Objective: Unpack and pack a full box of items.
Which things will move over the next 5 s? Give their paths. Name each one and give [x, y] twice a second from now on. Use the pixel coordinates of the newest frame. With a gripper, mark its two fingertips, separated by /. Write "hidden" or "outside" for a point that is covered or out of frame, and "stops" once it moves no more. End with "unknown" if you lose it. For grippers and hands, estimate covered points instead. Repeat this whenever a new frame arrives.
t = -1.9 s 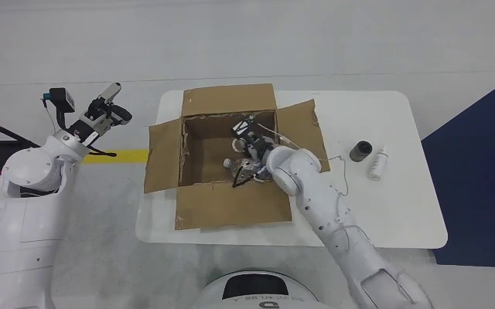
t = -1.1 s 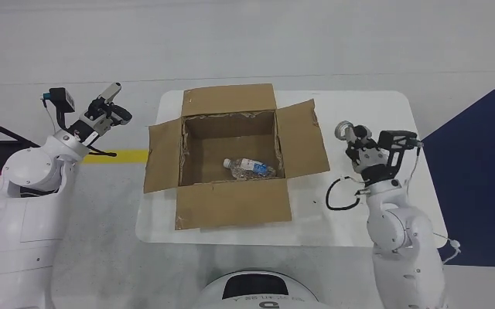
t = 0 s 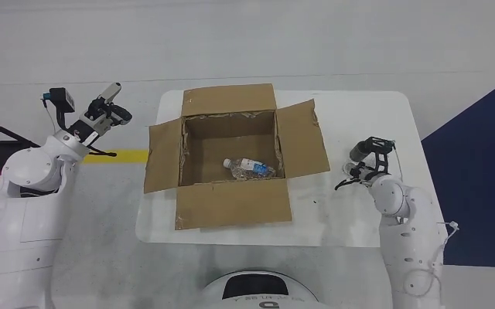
clear plastic water bottle: [251, 168] [251, 168] [251, 168] [251, 168] [251, 168] [248, 168] [243, 165] [239, 152] [286, 139] [351, 144] [384, 150]
robot's right gripper: [349, 165]/[359, 167] [348, 155]/[364, 157] [311, 138]/[332, 127] [237, 158]/[250, 138] [234, 165]/[246, 149] [238, 173]/[254, 152] [241, 162]/[244, 159] [231, 143]/[233, 139] [291, 128]/[296, 123] [374, 141]/[378, 137] [382, 147]/[386, 144]

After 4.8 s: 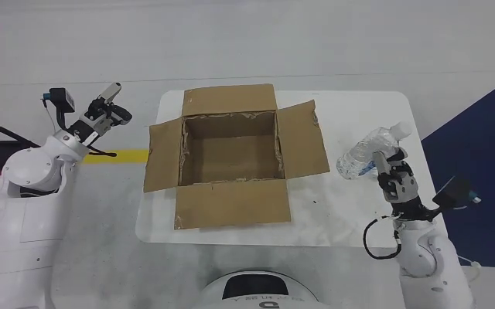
clear plastic water bottle: [370, 151] [404, 148] [437, 145] [422, 154] [413, 158] [415, 161] stops
robot's right gripper: [382, 147]/[386, 144] [401, 144]/[405, 142] [449, 146]/[454, 149] [433, 154]/[439, 156] [424, 158]/[430, 159] [422, 161]/[432, 163] [415, 164]/[449, 172] [411, 166]/[462, 178] [405, 167]/[455, 175] [398, 166]/[445, 164] [389, 163]/[434, 157]

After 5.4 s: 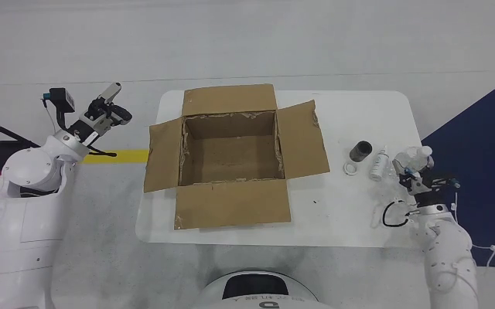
clear plastic water bottle: [410, 161] [422, 160] [434, 158] [426, 150] [386, 133] [347, 115] [280, 126] [234, 141] [229, 145] [222, 153] [220, 154]
robot's right gripper: [394, 160]/[427, 155] [419, 156]/[426, 155] [442, 159]/[449, 159] [423, 136]/[427, 135] [365, 119]/[369, 116] [361, 115]/[365, 112] [248, 116]/[252, 113] [231, 139]/[237, 135] [219, 145]/[242, 129] [254, 134]/[290, 111] [304, 135]/[339, 117]

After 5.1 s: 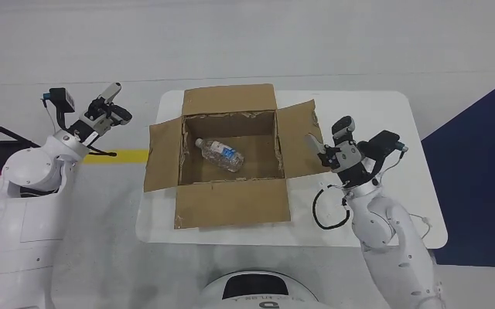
white spray bottle: [372, 162] hidden [372, 162] [372, 162] [372, 162] [372, 162] [372, 162] [378, 154] [375, 119] [309, 126] [260, 140]
robot's right gripper: [304, 135]/[339, 117] [317, 133]/[350, 118] [343, 137]/[384, 132] [358, 155]/[402, 156] [361, 161]/[384, 162] [362, 166]/[388, 168] [364, 164]/[386, 167] [375, 161]/[384, 162] [380, 123]/[385, 126] [293, 131]/[299, 127] [253, 148]/[261, 142]

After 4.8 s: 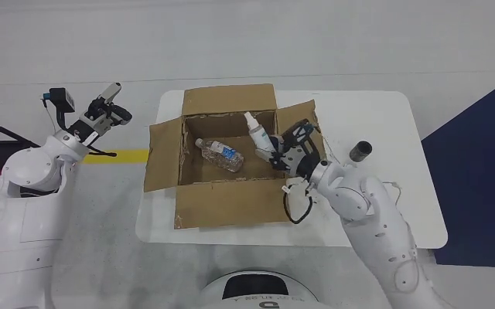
white spray bottle: [261, 137] [260, 145] [263, 152] [267, 153] stops
dark cylindrical cup: [360, 151] [360, 151] [360, 151] [360, 151] [360, 151] [360, 151] [360, 151] [362, 148] [374, 124] [321, 128] [260, 143]
robot's right gripper: [259, 147]/[267, 141] [248, 149]/[260, 140] [259, 145]/[294, 120] [345, 111]/[379, 114] [356, 130]/[394, 139] [364, 141]/[384, 145] [365, 146]/[381, 148] [369, 146]/[372, 147] [382, 124]/[383, 125] [322, 112]/[322, 112] [263, 135]/[264, 134]

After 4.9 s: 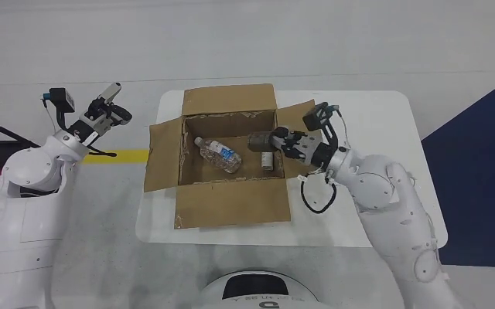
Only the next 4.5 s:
small tape roll: hidden [350, 168] [350, 168] hidden hidden [350, 168] [350, 168] [349, 168] [354, 154] [368, 120]
dark cylindrical cup: [263, 142] [247, 145] [244, 143] [246, 145] [248, 146] [251, 145] stops
robot's right gripper: [271, 133]/[271, 133] [250, 137]/[251, 136] [248, 134]/[248, 133] [240, 122]/[257, 109] [338, 113]/[357, 107] [355, 150]/[376, 145] [353, 161]/[367, 157] [350, 166]/[361, 163] [357, 158]/[358, 158] [373, 117]/[373, 117]

